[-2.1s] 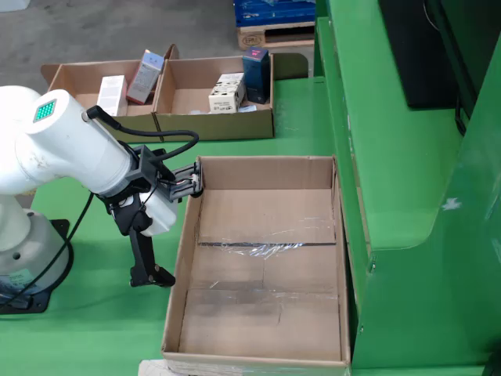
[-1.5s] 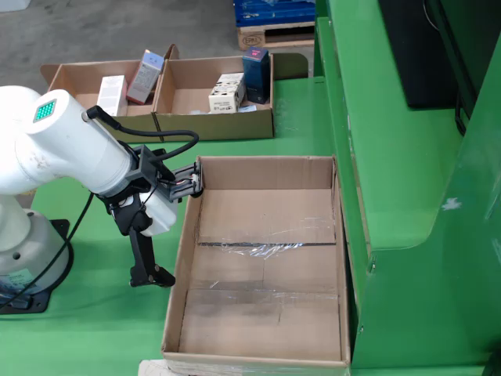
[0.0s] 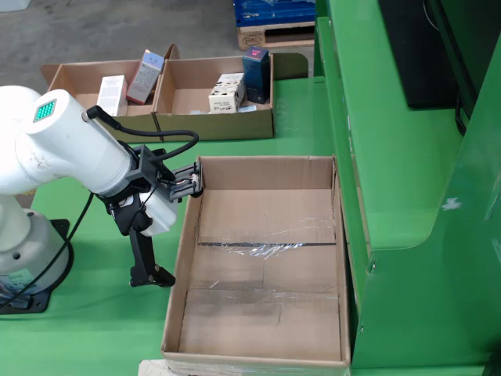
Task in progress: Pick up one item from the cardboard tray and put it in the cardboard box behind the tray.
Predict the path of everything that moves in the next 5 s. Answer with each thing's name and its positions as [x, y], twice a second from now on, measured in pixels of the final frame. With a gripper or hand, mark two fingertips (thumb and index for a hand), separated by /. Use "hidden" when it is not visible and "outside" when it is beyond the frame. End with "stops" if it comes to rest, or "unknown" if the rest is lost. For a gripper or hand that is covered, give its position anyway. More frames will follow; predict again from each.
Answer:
tall white carton: [112, 100] [112, 100] [112, 100] [112, 100] [112, 100] [112, 100] [109, 88] [100, 58] [92, 28] [241, 197] [232, 245]
human hand: outside outside outside outside outside outside outside outside [49, 11]/[117, 13] [218, 198]/[267, 188] [199, 234]/[266, 226]

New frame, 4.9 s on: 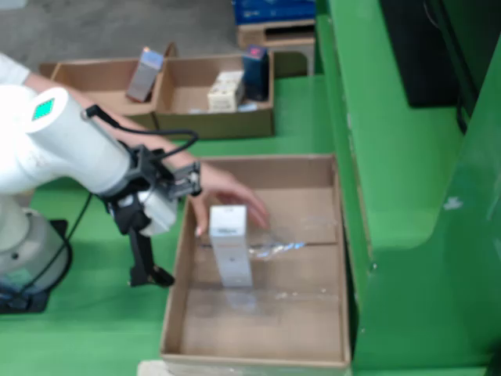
robot's right gripper: [174, 215]/[165, 287] [174, 215]/[165, 287] [174, 215]/[165, 287] [174, 215]/[165, 287] [174, 215]/[165, 287] [174, 214]/[164, 286] [182, 191]/[168, 255] [185, 168]/[176, 229] [185, 168]/[176, 228] [193, 172]/[182, 234] [204, 174]/[194, 237]

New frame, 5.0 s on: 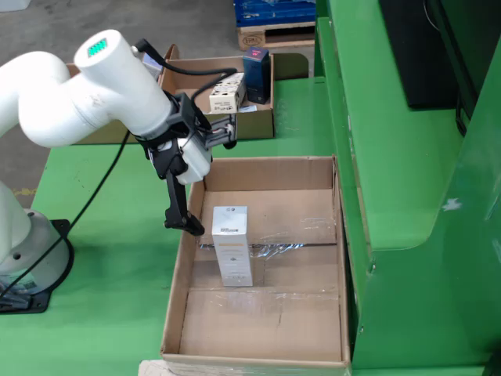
robot's right gripper: [204, 174]/[194, 237] [207, 174]/[198, 237] [208, 178]/[201, 240] [210, 180]/[204, 241] [215, 181]/[209, 241] [218, 182]/[211, 243] [219, 191]/[209, 254] [221, 194]/[211, 257] [222, 197]/[213, 260] [222, 197]/[213, 259] [225, 209]/[218, 256]

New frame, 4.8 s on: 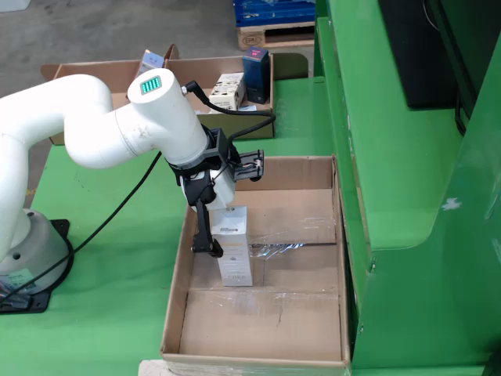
tall white carton: [232, 246] [233, 241] [233, 241] [233, 240] [233, 235] [235, 220] [229, 219] [256, 153] [282, 86] [258, 51] [210, 17]
robot's right gripper: [224, 204]/[216, 258] [225, 218]/[220, 253] [225, 225]/[222, 250] [225, 226]/[222, 251] [226, 223]/[222, 248] [226, 203]/[223, 228] [219, 208]/[217, 231] [239, 155]/[240, 178] [257, 88]/[260, 109] [267, 32]/[274, 45] outside

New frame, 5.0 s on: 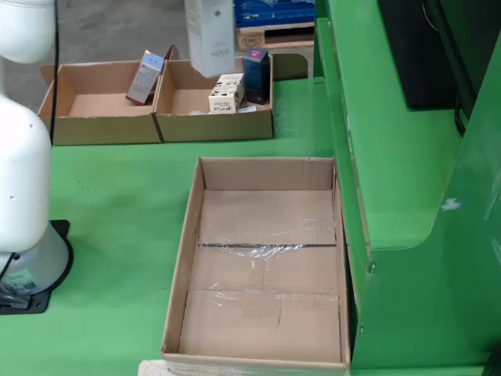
tall white carton: [210, 17] [171, 15] [135, 16] [107, 32] [89, 55] [83, 61] [78, 47] [75, 33] [87, 48] [94, 62] [95, 63]
robot's right gripper: outside outside outside [104, 10]/[125, 10] [81, 40]/[103, 35] [78, 45]/[98, 38] [72, 36]/[90, 26] [65, 18]/[83, 11] [78, 29]/[97, 24] [90, 46]/[109, 42] [90, 46]/[110, 42]

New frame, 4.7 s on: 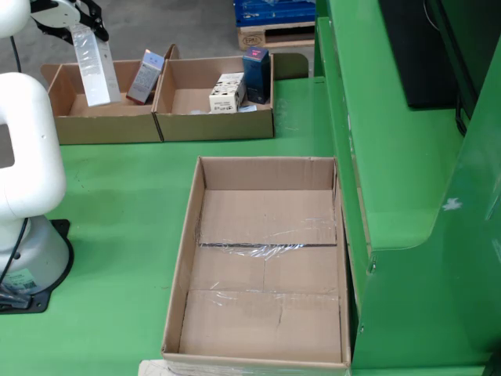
tall white carton: [95, 63] [95, 63] [95, 63] [101, 70] [110, 81] stops
robot's right gripper: [90, 46]/[110, 42] [90, 46]/[110, 42] [89, 46]/[111, 41] [78, 45]/[116, 37] [69, 43]/[118, 32] [69, 43]/[118, 32] [69, 43]/[118, 32] [69, 43]/[118, 32] [74, 43]/[124, 33] [86, 49]/[139, 43] [103, 66]/[160, 61]

